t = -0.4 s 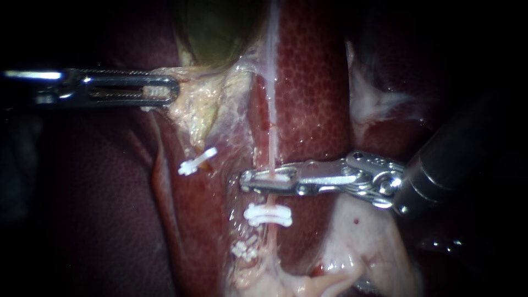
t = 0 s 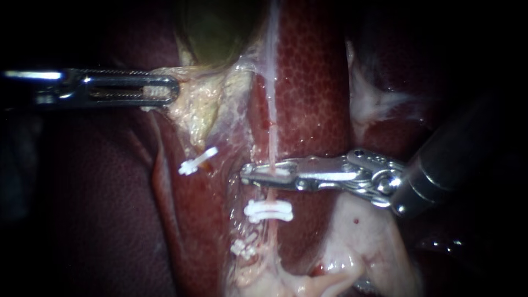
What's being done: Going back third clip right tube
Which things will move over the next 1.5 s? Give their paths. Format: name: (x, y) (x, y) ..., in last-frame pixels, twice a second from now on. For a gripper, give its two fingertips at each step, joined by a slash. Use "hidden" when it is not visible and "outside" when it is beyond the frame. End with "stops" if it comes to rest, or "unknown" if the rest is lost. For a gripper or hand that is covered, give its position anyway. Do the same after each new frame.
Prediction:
right gripper: (243, 169)/(243, 177) (254, 167)/(252, 198) (288, 158)/(285, 199) (314, 145)/(314, 193)

